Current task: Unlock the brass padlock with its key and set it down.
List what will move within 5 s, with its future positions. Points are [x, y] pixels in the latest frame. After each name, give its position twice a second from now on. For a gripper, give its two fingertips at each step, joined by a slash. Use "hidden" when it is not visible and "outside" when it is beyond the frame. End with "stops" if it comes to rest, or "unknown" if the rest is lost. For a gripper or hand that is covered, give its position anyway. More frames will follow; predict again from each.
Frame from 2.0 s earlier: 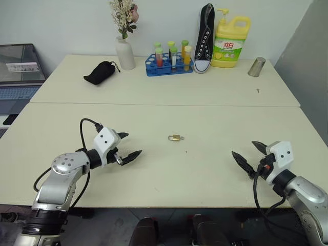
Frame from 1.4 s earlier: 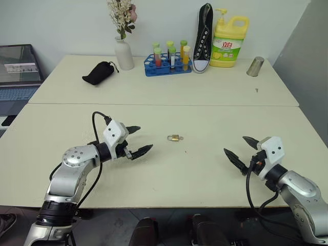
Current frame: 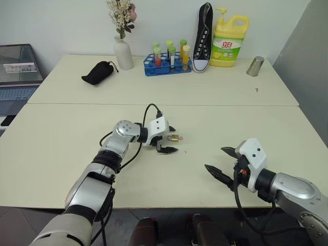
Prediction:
brass padlock: [174, 138] [174, 139] [175, 138] [183, 129] [178, 124] [177, 124] [177, 125] [176, 125] stops
small metal key: [181, 138] [180, 139] [182, 138] [191, 129] [187, 124] [186, 124] [186, 125] [184, 125] stops
left gripper: [176, 130]/[178, 149] [176, 134]/[178, 145] [178, 134]/[179, 141] [186, 124]/[186, 134] [181, 119]/[181, 128] [181, 119]/[180, 128] [180, 120]/[180, 129] [179, 119]/[179, 128] [177, 119]/[177, 128] stops
right gripper: [220, 148]/[204, 165] [220, 152]/[204, 169] [219, 152]/[203, 169] [219, 137]/[203, 155] [202, 128]/[192, 146] [190, 119]/[182, 133] [184, 124]/[184, 126] [183, 124]/[182, 125] [181, 124]/[181, 125] [181, 123]/[181, 124] [191, 122]/[183, 136]

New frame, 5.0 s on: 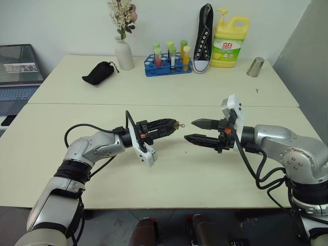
brass padlock: [173, 126] [174, 127] [174, 128] [174, 128] [174, 128] [174, 128] [175, 127] [176, 125] [186, 122] [179, 126] [182, 124]
left gripper: [176, 120]/[176, 129] [177, 121]/[176, 130] [177, 123]/[177, 131] [177, 124]/[177, 132] [177, 124]/[176, 132] [177, 123]/[176, 132] [177, 122]/[177, 132] [175, 120]/[177, 138] [163, 111]/[165, 115] [178, 121]/[175, 126] [180, 126]/[180, 129]
right gripper: [191, 122]/[183, 136] [184, 121]/[176, 132] [178, 122]/[174, 129] [176, 124]/[174, 129] [178, 124]/[173, 132] [177, 125]/[172, 132] [176, 125]/[173, 129] [177, 124]/[175, 128] [187, 121]/[184, 125] [181, 125]/[179, 130] [184, 124]/[181, 128]

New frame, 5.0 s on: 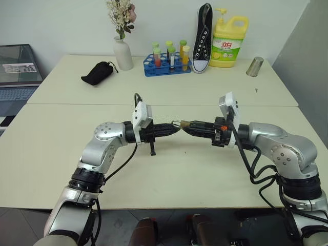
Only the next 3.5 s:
brass padlock: [182, 124] [184, 124] [185, 124] [187, 127] [187, 134] [184, 142] [183, 149] [186, 151]
left gripper: [180, 126]/[180, 129] [180, 125]/[181, 127] [181, 123]/[182, 125] [180, 121]/[179, 125] [169, 125]/[169, 132] [164, 135]/[162, 154] [166, 136]/[164, 163] [166, 137]/[166, 163]
right gripper: [184, 124]/[181, 128] [185, 124]/[183, 128] [187, 124]/[185, 129] [188, 127]/[186, 132] [189, 135]/[187, 139] [185, 143]/[183, 147] [183, 150]/[181, 153] [183, 152]/[181, 154]

